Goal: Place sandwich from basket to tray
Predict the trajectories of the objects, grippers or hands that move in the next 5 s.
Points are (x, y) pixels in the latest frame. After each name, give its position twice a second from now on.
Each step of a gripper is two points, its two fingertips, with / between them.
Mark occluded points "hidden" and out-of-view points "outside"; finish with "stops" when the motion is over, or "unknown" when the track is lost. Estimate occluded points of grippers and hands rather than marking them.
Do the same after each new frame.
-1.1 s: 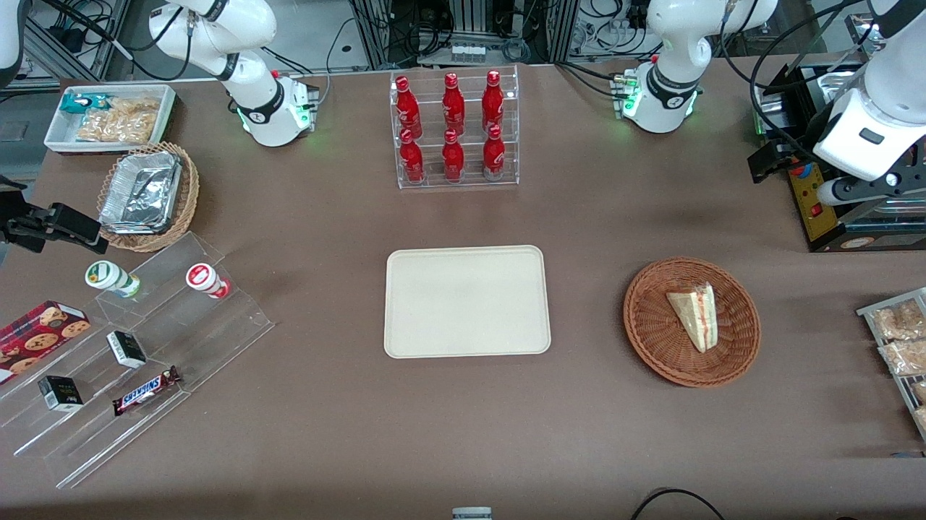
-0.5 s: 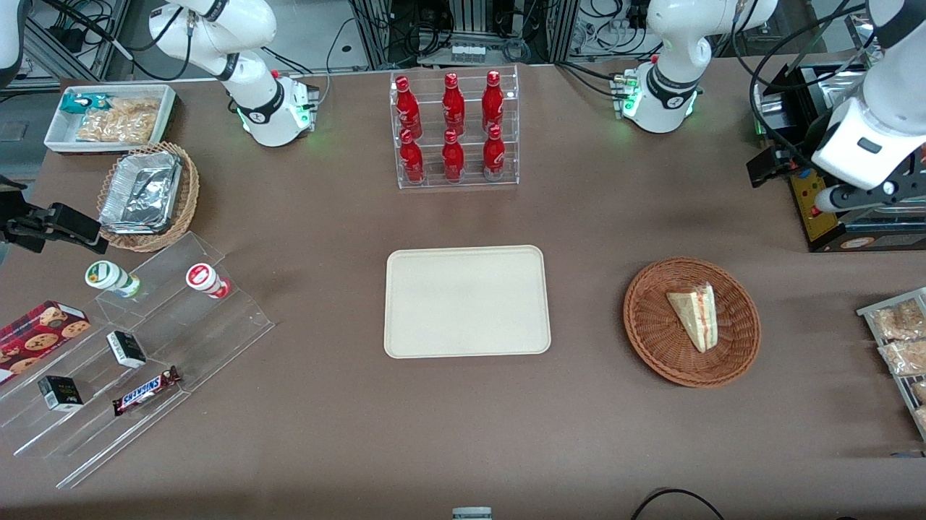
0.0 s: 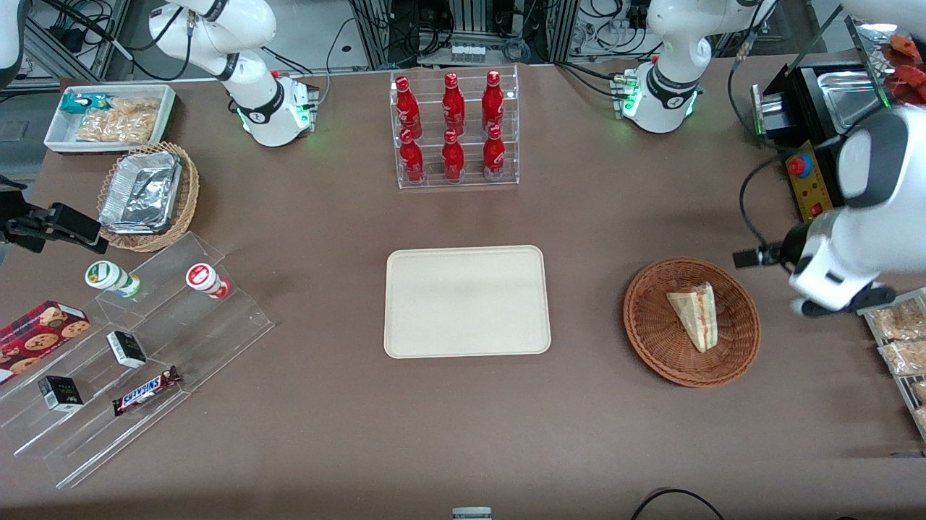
triangular sandwich: (694, 313) (694, 313) (694, 313) (694, 313) (674, 317) (648, 322) hidden hidden hidden (480, 298) (480, 298)
gripper: (738, 261)/(787, 250) (709, 311)/(747, 294) (697, 319)/(732, 300) (691, 317)/(715, 302) (697, 317)/(704, 313) (612, 311)/(618, 310) (516, 276)/(522, 275) (484, 288)/(491, 287) (476, 298)/(500, 295) (506, 311)/(550, 300) (655, 300)/(705, 285)

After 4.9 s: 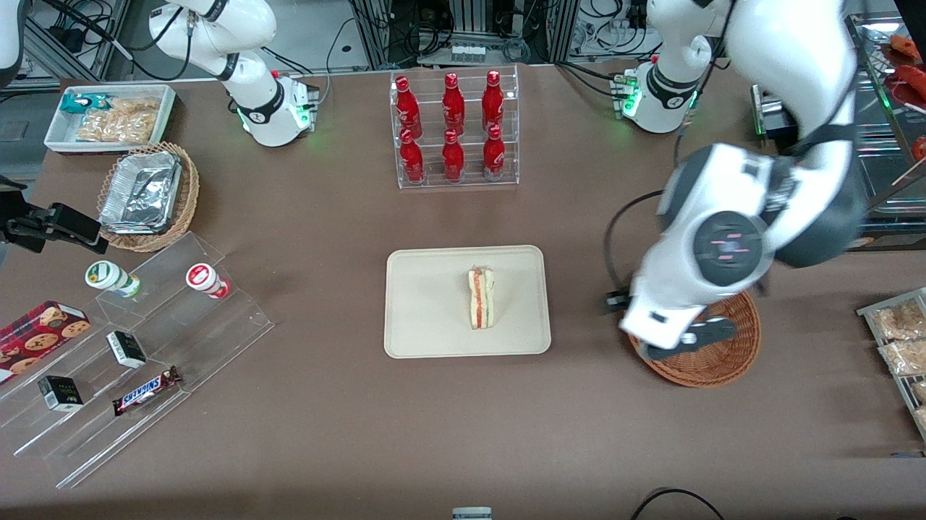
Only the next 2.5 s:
gripper: (613, 307)/(662, 291) (742, 267)/(796, 249) (771, 200)/(829, 178) (749, 165)/(809, 150) stops

